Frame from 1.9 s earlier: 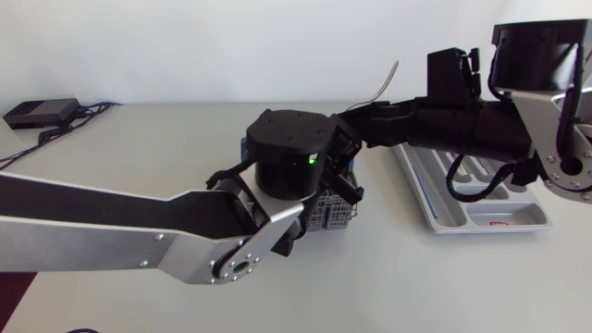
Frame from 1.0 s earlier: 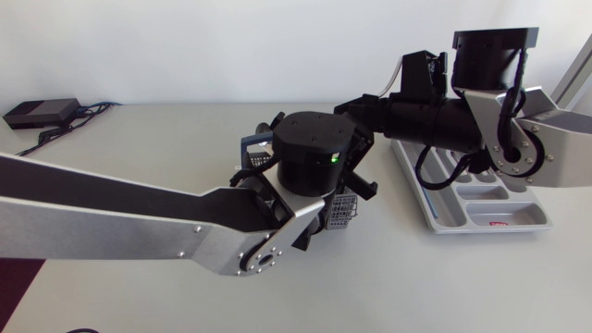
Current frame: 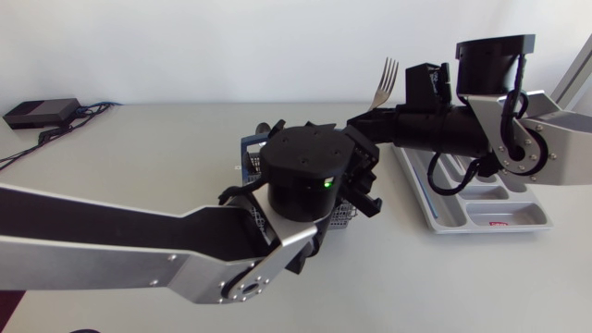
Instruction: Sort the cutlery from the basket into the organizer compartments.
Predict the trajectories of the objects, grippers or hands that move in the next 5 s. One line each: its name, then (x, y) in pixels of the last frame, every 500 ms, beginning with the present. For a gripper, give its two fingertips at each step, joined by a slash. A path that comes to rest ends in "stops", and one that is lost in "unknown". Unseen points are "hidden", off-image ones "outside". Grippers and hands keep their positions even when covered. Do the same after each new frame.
metal fork: (375, 105) (440, 119) (482, 128) (490, 133) (484, 139) (480, 144) (467, 156) (460, 164) stops
robot's left gripper: (335, 131)/(357, 150) (266, 92)/(301, 122) (254, 108)/(289, 140) (257, 110)/(291, 143) (257, 114)/(291, 146) (262, 118)/(295, 151) (265, 120)/(297, 153) (268, 123)/(299, 157) (268, 123)/(300, 157) (267, 127)/(298, 160) (267, 128)/(298, 161)
robot's right gripper: (347, 123)/(347, 123) (408, 149)/(408, 149) (468, 138)/(468, 138) (474, 140)/(474, 140) (469, 147)/(469, 147) (463, 158)/(463, 158) (461, 157)/(464, 156) (459, 170)/(468, 166) (448, 156)/(459, 150) (445, 162)/(456, 156) (443, 167)/(452, 163)

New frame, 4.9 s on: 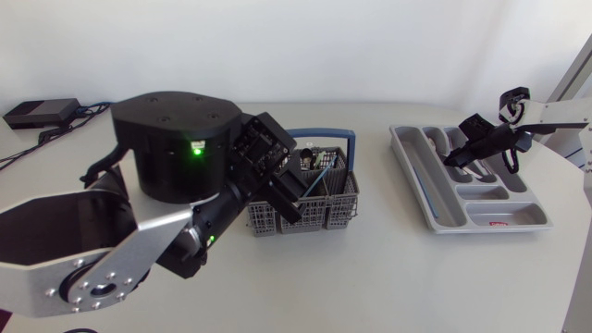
metal fork: (460, 164) (462, 163) (462, 163) (462, 163) (462, 163) (462, 163) (460, 162) (458, 161) (456, 160) (452, 158) (449, 158)
robot's right gripper: (443, 166)/(453, 161) (446, 166)/(451, 164) (446, 168)/(451, 165) (445, 163)/(455, 158) (446, 163)/(455, 158) (447, 164)/(453, 160) (449, 164)/(453, 163) (452, 162)/(452, 162) (452, 162)/(452, 162) (454, 164)/(455, 164) (456, 170)/(457, 169)

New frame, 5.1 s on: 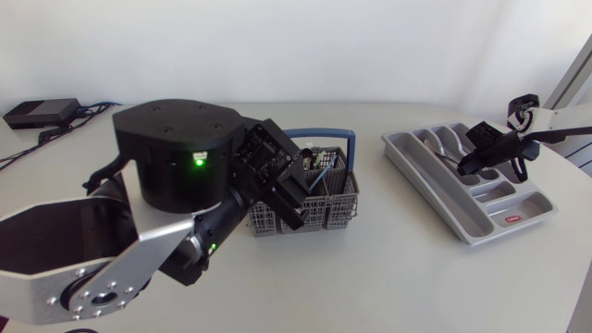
robot's right gripper: (455, 171)/(458, 169) (450, 167)/(451, 166) (455, 167)/(455, 167) (461, 158)/(461, 158) (471, 158)/(471, 158) (459, 160)/(470, 155) (464, 149)/(484, 140) (454, 206)/(466, 200) (445, 209)/(453, 204) (442, 219)/(451, 212) (436, 218)/(439, 217)

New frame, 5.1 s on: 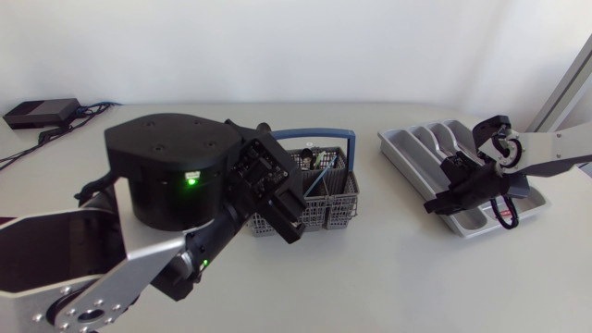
metal fork: (450, 154) (430, 150) (429, 150) (428, 150) (430, 153) (434, 157) (436, 159) (438, 159) (448, 162) stops
grey cutlery organizer tray: (462, 177) (439, 169) (437, 169) (436, 168) (437, 172) (440, 179) (441, 181) (444, 181) (454, 184) stops
robot's left gripper: (270, 141)/(300, 177) (265, 144)/(296, 180) (265, 143)/(296, 180) (266, 143)/(297, 180) (267, 144)/(298, 180) (266, 146)/(297, 183) (265, 146)/(296, 182) (265, 146)/(296, 182) (265, 146)/(296, 182) (281, 147)/(310, 183) (300, 143)/(329, 176)
robot's right gripper: (434, 214)/(436, 213) (396, 198)/(403, 197) (423, 188)/(446, 183) (466, 209)/(486, 206) (476, 217)/(494, 215) (473, 223)/(492, 221) (476, 172)/(495, 170) (481, 186)/(497, 186) (491, 188)/(510, 188) (474, 152)/(497, 147) (412, 163)/(430, 157)

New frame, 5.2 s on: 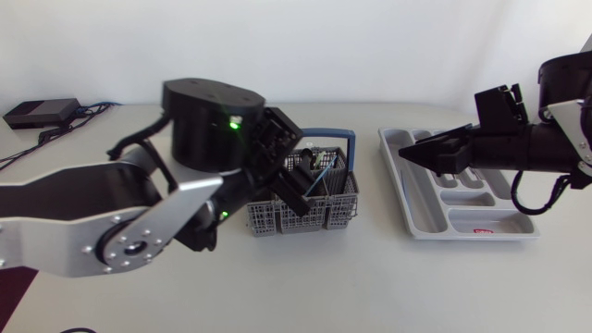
grey cutlery basket with blue handle: (301, 186) (296, 183) (291, 180) (287, 177) stops
metal table knife: hidden hidden hidden (252, 159) (252, 159) (252, 159) (252, 159) (252, 159) (252, 159) (249, 155) (241, 144)
robot's left gripper: (277, 135)/(306, 165) (251, 195)/(256, 202) (246, 201)/(246, 201) (226, 185)/(227, 185) (212, 150)/(226, 167) (227, 140)/(235, 163) (230, 136)/(234, 155) (243, 139)/(244, 152) (247, 144)/(247, 146) (247, 145)/(247, 145) (249, 123)/(249, 123)
robot's right gripper: (396, 154)/(414, 147) (374, 136)/(380, 136) (345, 140)/(345, 140) (357, 150)/(357, 150) (347, 172)/(357, 162) (332, 194)/(344, 177) (323, 205)/(336, 187) (305, 216)/(317, 196) (273, 202)/(291, 172) (269, 197)/(288, 167) (271, 198)/(291, 167)

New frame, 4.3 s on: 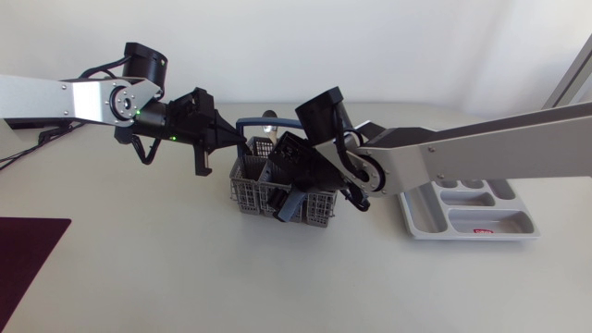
metal table knife: (253, 159) (244, 149) (236, 138) (228, 128) (234, 140) (240, 152) (246, 164) (265, 194) (338, 186) (425, 161) (496, 142)
robot's left gripper: (247, 146)/(247, 146) (249, 131)/(249, 131) (228, 103)/(228, 103) (222, 115)/(222, 115) (238, 132)/(238, 132) (247, 139)/(247, 139) (246, 145)/(246, 145) (247, 107)/(247, 132) outside (238, 81)/(265, 119) (265, 131)/(286, 167)
robot's right gripper: (269, 197)/(288, 167) (269, 199)/(289, 168) (276, 184)/(299, 150) (275, 194)/(299, 152) (264, 211)/(285, 168) (249, 220)/(263, 188) (253, 209)/(255, 205) (269, 225)/(270, 223) (334, 243)/(335, 241) (451, 181)/(453, 180) (495, 178)/(497, 177)

